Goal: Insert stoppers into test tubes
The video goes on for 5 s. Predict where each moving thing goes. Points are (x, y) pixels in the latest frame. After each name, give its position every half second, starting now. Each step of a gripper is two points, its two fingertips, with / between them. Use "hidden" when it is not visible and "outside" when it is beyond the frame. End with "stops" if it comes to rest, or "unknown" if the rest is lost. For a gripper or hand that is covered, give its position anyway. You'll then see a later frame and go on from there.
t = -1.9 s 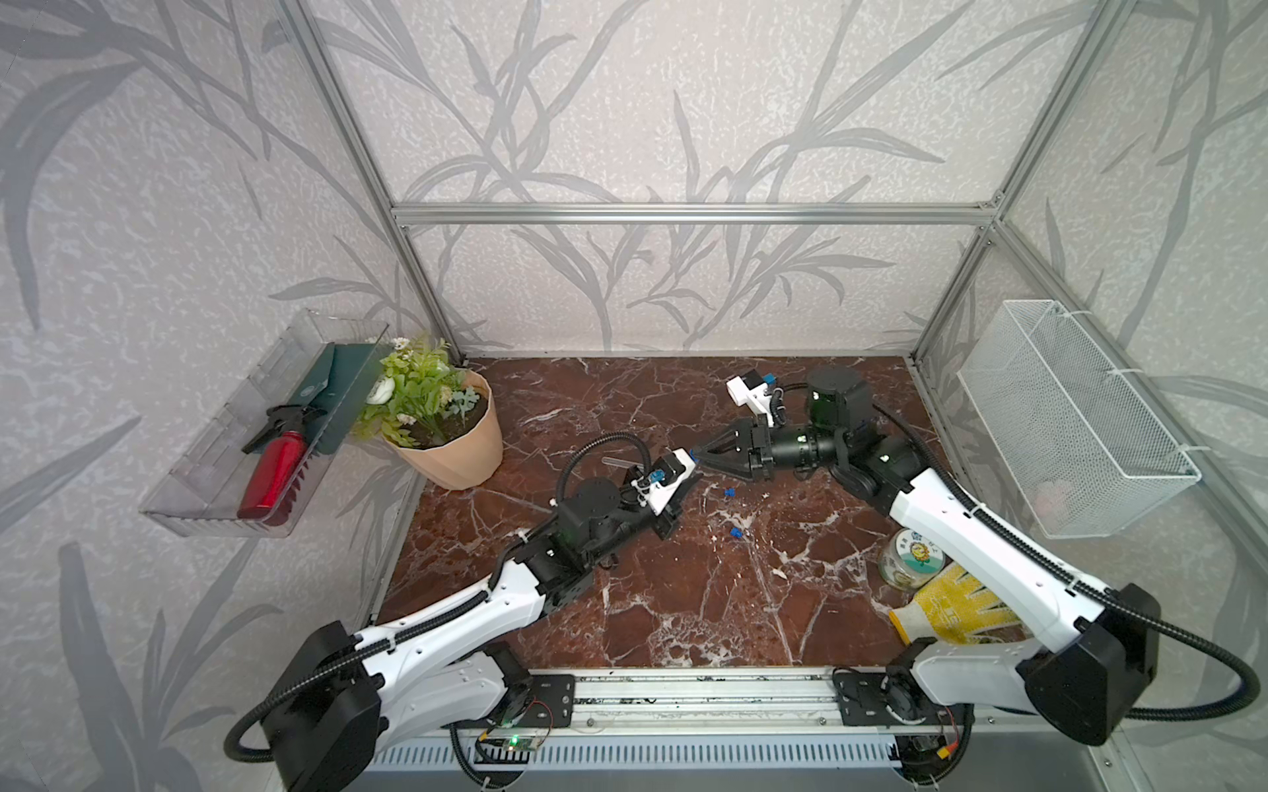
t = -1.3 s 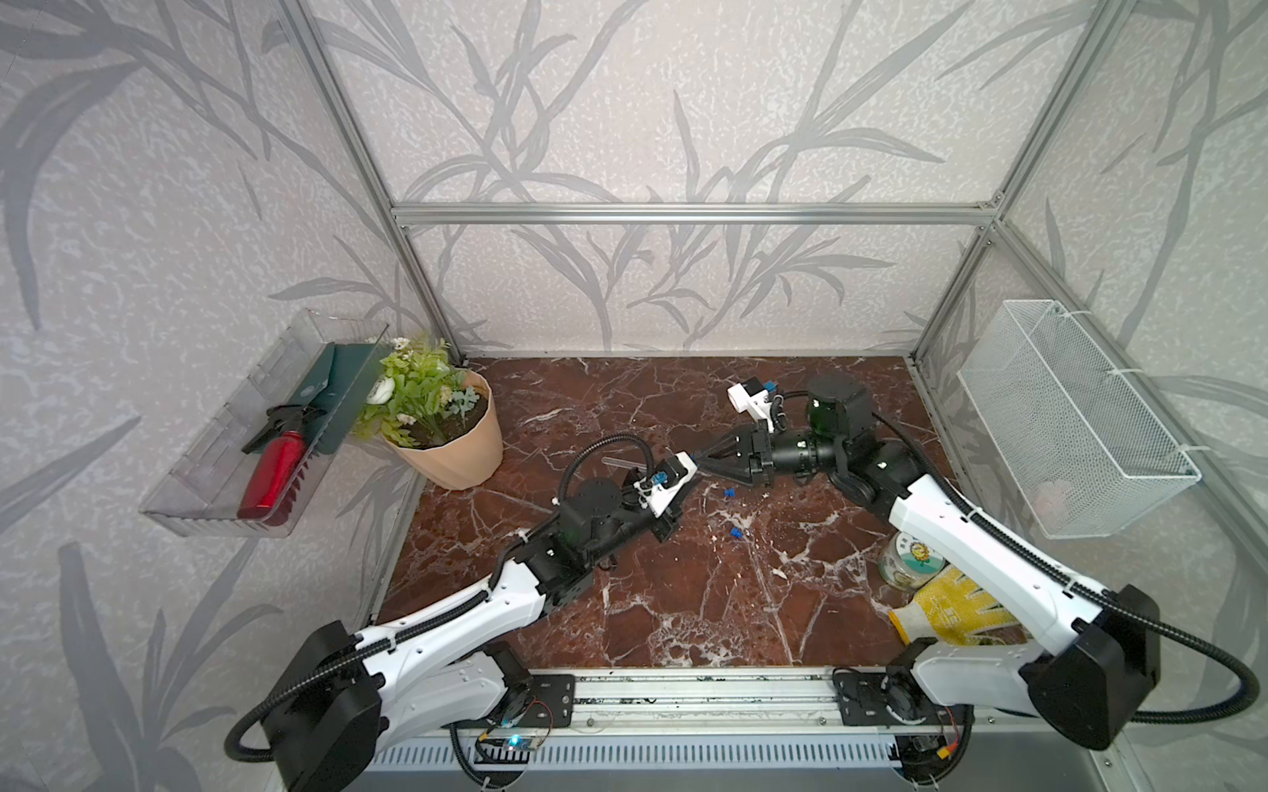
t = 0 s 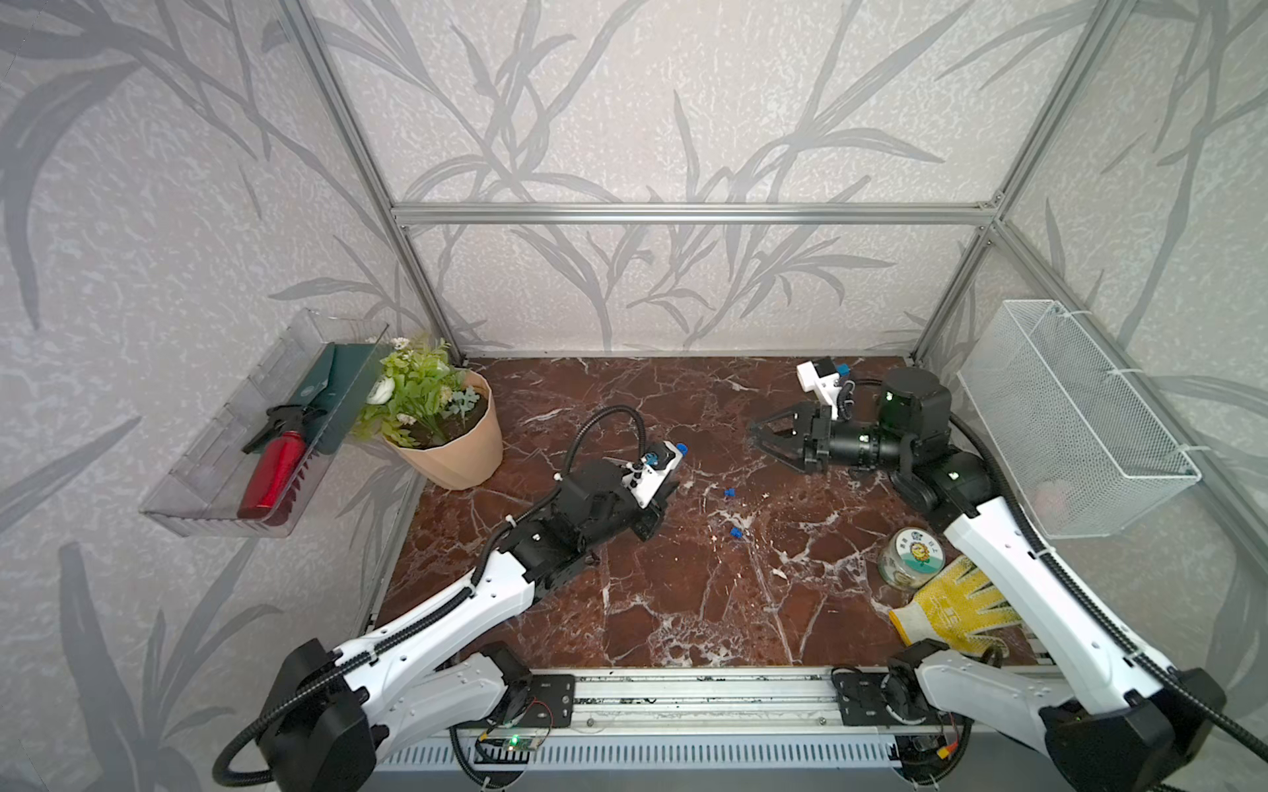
small blue stopper: (684, 449) hidden hidden hidden hidden (703, 498) stops
left gripper: (660, 489)/(668, 495) (664, 499)/(668, 509) (666, 491)/(668, 501) (665, 492)/(666, 502) (664, 492)/(665, 502) (664, 493)/(664, 503) (663, 489)/(663, 504) (653, 484)/(655, 499) (614, 516)/(619, 532) (605, 524)/(611, 540) (604, 528)/(609, 541)
right gripper: (751, 422)/(753, 444) (787, 489)/(789, 501) (795, 495)/(798, 507) stops

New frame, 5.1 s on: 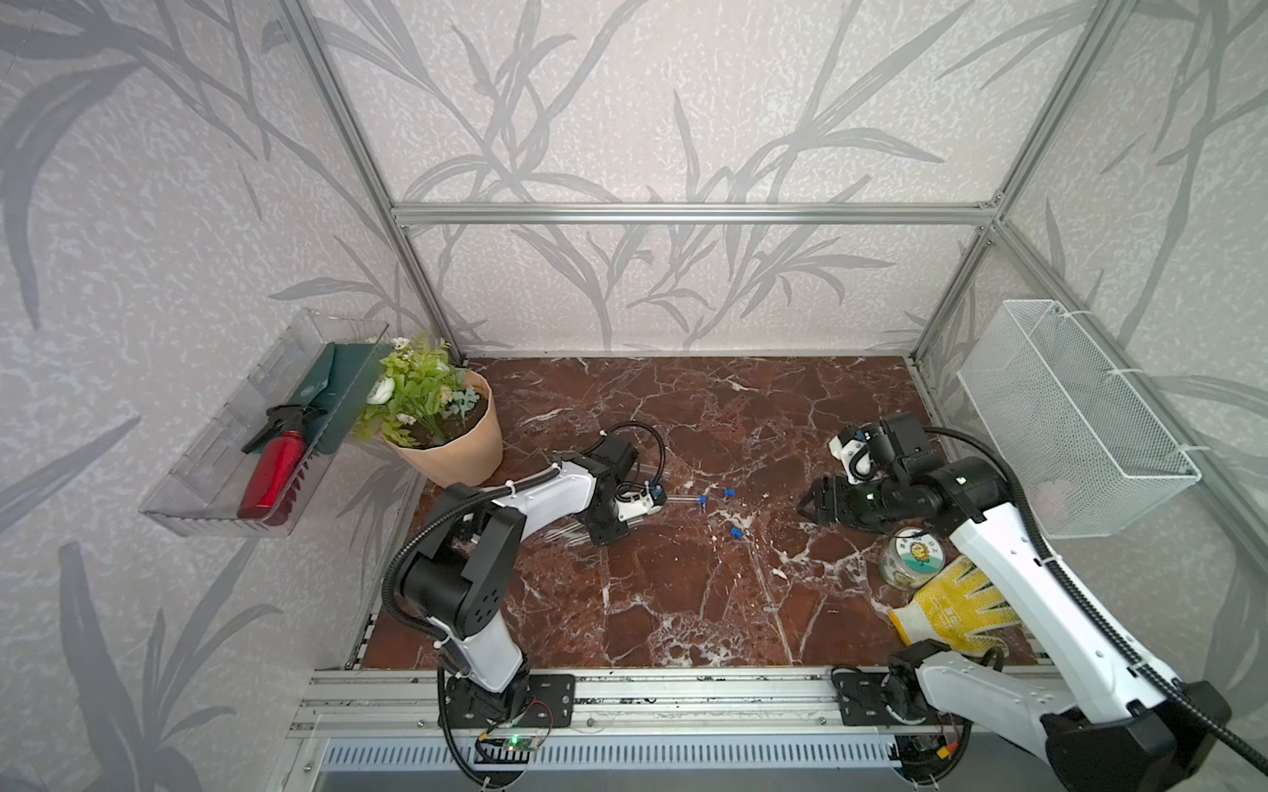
clear test tube: (604, 533) (612, 529) (622, 524) (636, 521) (650, 519) stops
left gripper: (604, 529)/(608, 541) (612, 527)/(616, 537) (622, 522)/(628, 531) (636, 518)/(642, 526) (650, 514)/(656, 522) stops
right gripper: (796, 503)/(800, 515) (779, 510)/(783, 522) (752, 519)/(756, 530) (727, 516)/(730, 525) (702, 505)/(705, 514) (679, 495)/(681, 503) (678, 495)/(680, 503) (679, 495)/(681, 503) (676, 492)/(678, 500) (676, 490)/(678, 499) (687, 489)/(689, 499)

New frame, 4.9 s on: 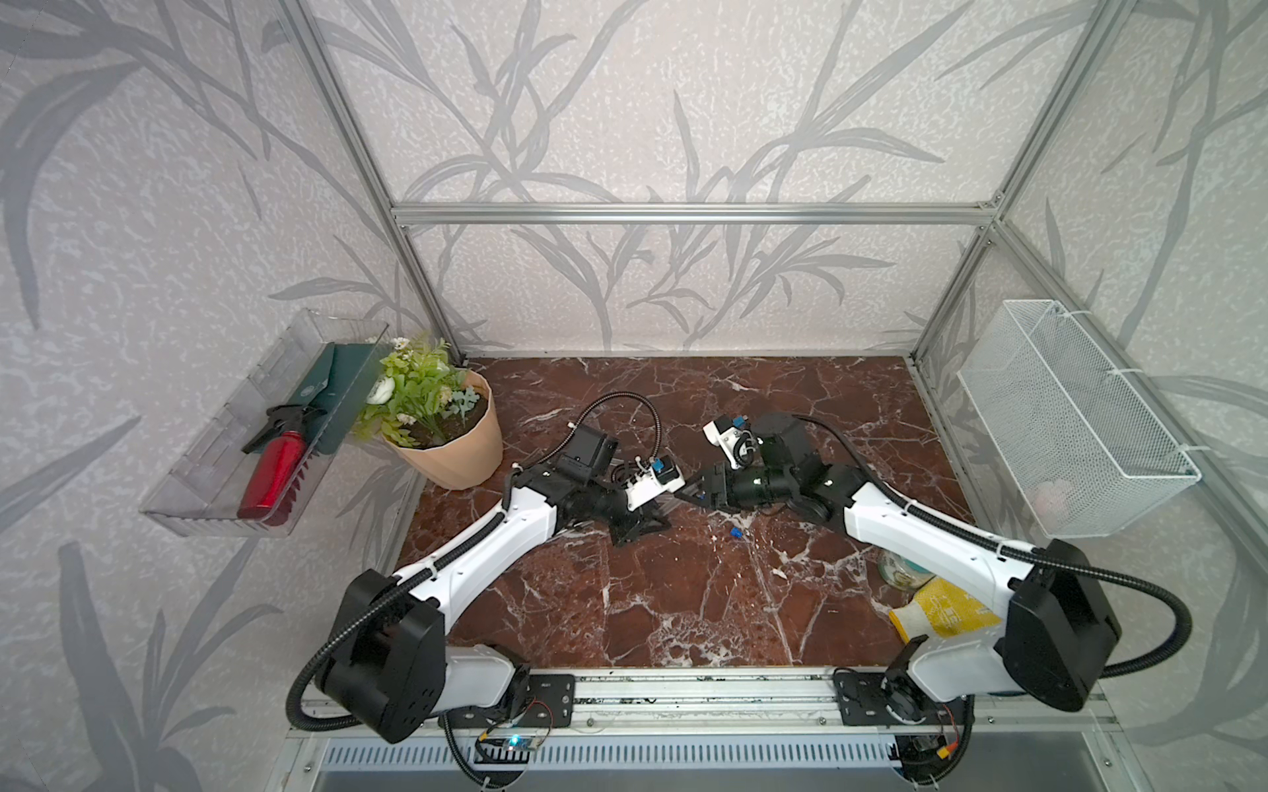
clear test tube: (660, 515) (644, 517) (627, 517) (620, 517) (618, 517) stops
left gripper: (662, 517)/(668, 525) (645, 517)/(651, 524) (625, 517)/(633, 523) (618, 517)/(626, 523) (616, 517)/(624, 523) stops
right gripper: (676, 489)/(678, 499) (730, 492)/(736, 504) (735, 521)/(747, 532) (728, 530)/(741, 539) (728, 529)/(738, 536) (732, 523)/(740, 528) (738, 527)/(746, 531) (742, 545)/(750, 549) (744, 553)/(754, 558) (753, 550)/(763, 558) (771, 540)/(776, 553)

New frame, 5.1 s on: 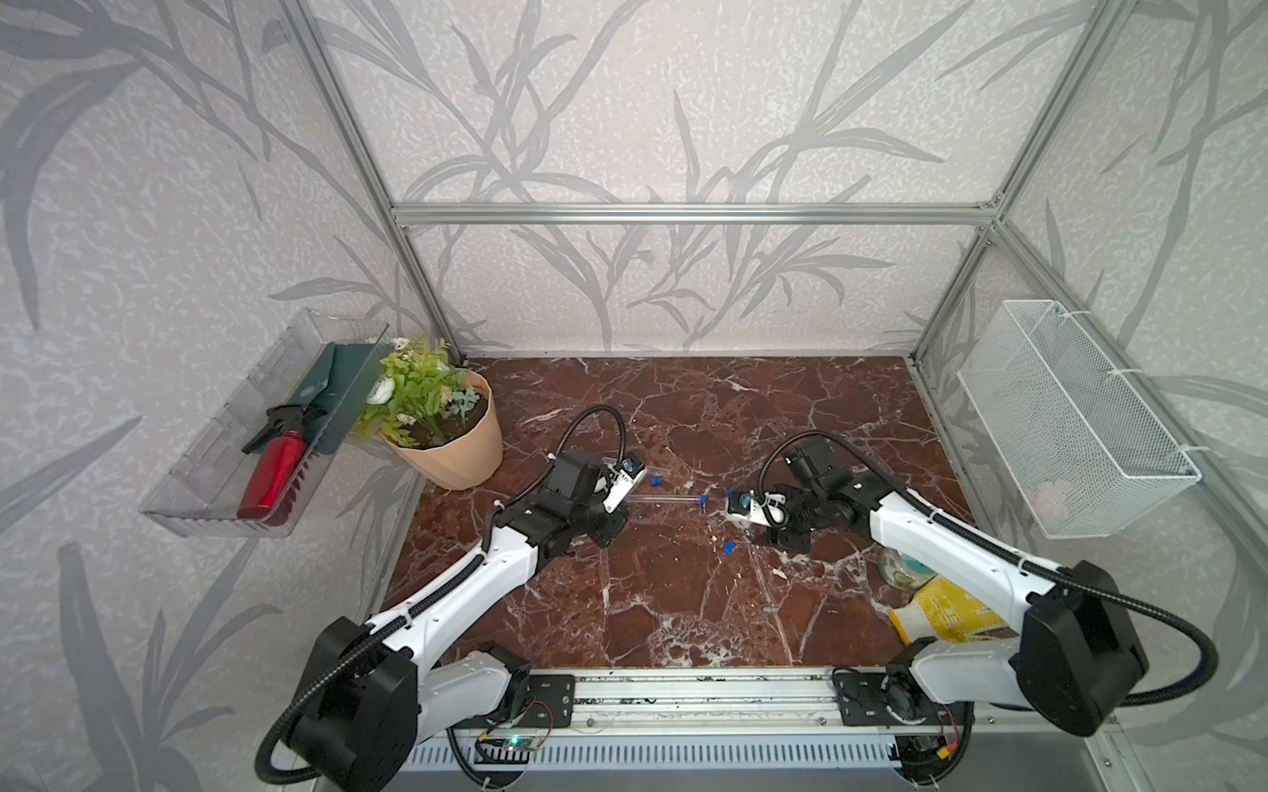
small blue stopper: (729, 548) hidden hidden hidden hidden (668, 568) hidden (670, 558) hidden hidden hidden
left gripper: (608, 523)/(616, 529) (606, 524)/(614, 530) (602, 527)/(610, 533) (592, 531)/(602, 537) (582, 533)/(592, 537) stops
right gripper: (775, 539)/(779, 552) (747, 544)/(754, 555) (722, 543)/(730, 553) (700, 549)/(708, 559) (682, 558)/(689, 567) (672, 565)/(677, 573) (672, 566)/(674, 575) (666, 552)/(674, 559) (664, 555)/(671, 560) stops

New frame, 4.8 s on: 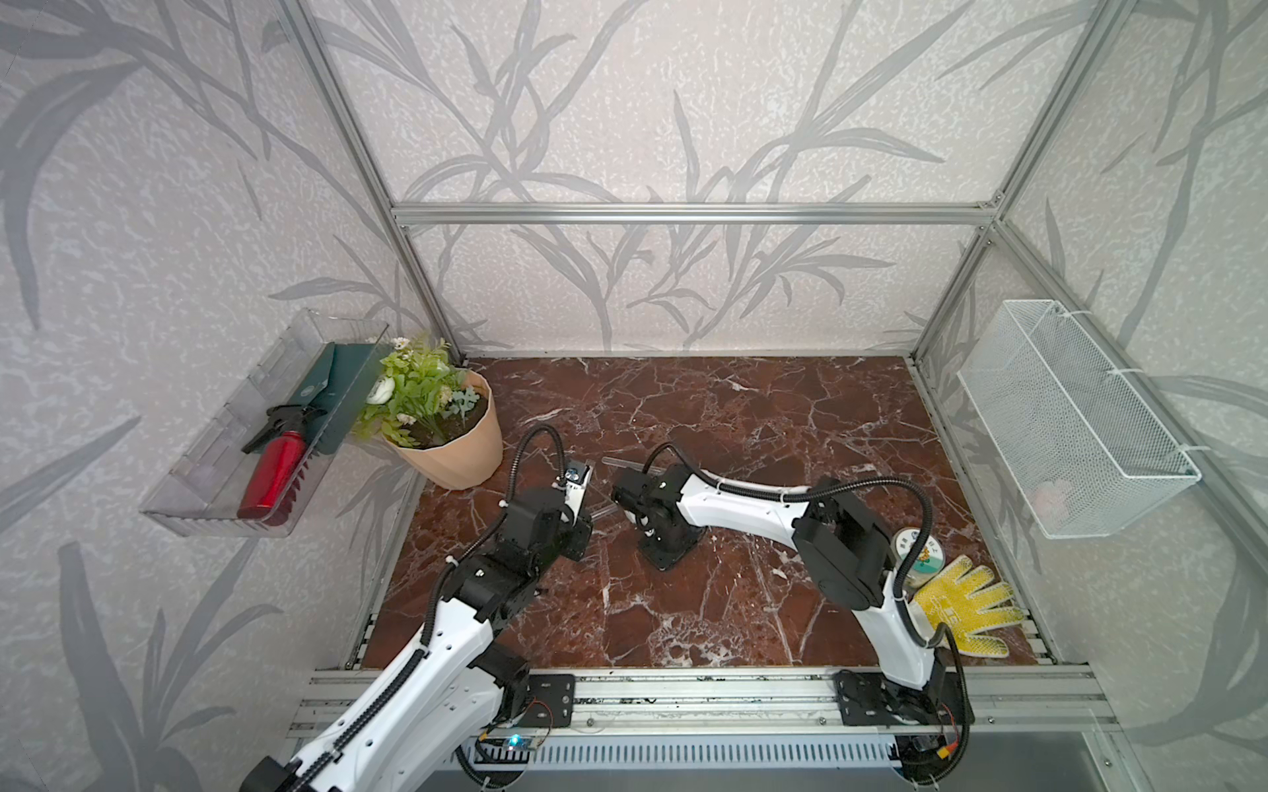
right gripper: (660, 562)/(668, 566) (660, 561)/(668, 565) (682, 540)/(690, 541) (724, 545)/(732, 544) (749, 548)/(757, 546) (752, 536)/(764, 537) (774, 480)/(785, 494) (762, 526)/(766, 539) (749, 537)/(757, 548) stops

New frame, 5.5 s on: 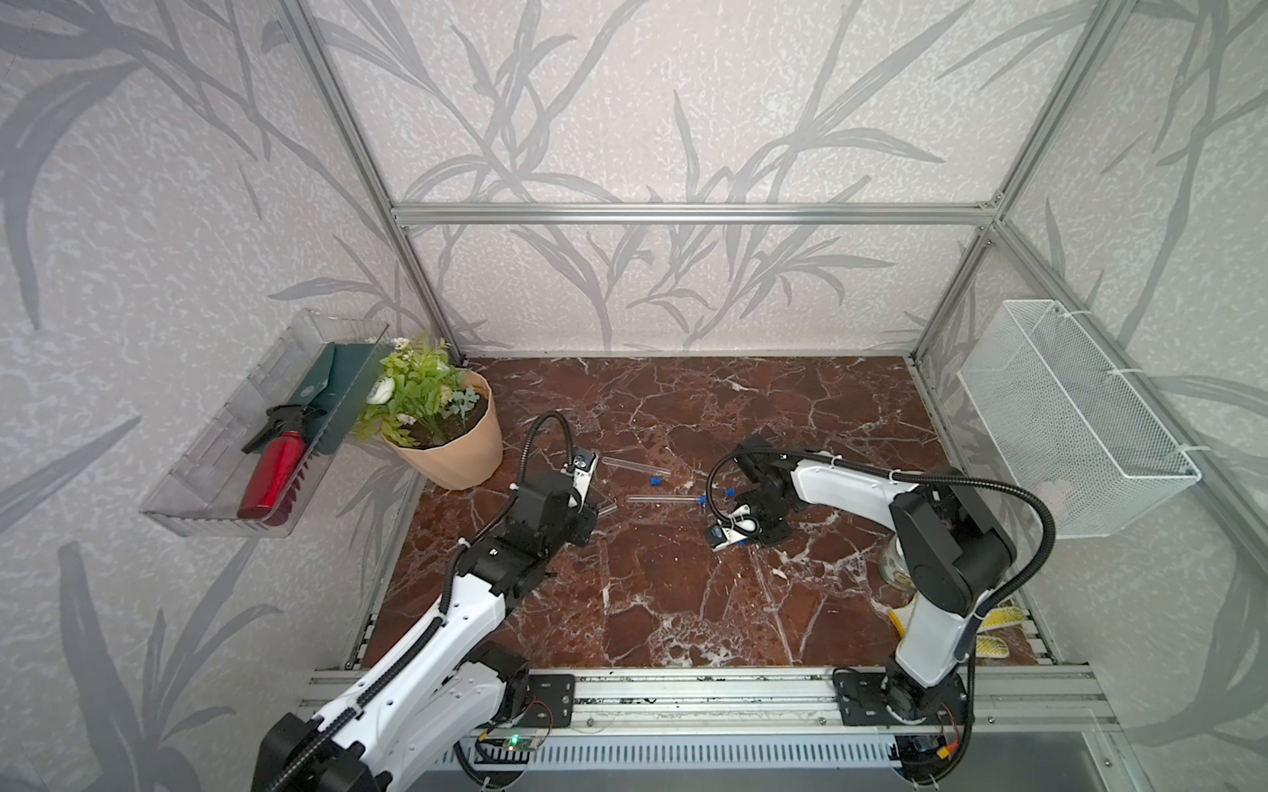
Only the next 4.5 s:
clear test tube: (588, 521) (588, 521) (590, 524) (610, 530) (653, 533) (671, 535) stops
small blue stopper: (743, 541) (742, 543) (739, 540) (735, 532) (729, 531) (725, 528) (723, 525) (723, 525) (721, 523) hidden
left gripper: (578, 523)/(588, 527) (578, 524)/(588, 528) (581, 529)/(590, 534) (600, 537)/(607, 544) (639, 538)/(642, 547) (654, 539)/(656, 549) stops
right gripper: (747, 539)/(751, 546) (746, 540)/(750, 548) (743, 536)/(746, 544) (738, 528)/(740, 536) (731, 527)/(733, 535) (727, 524)/(729, 532) (725, 521)/(727, 529) stops

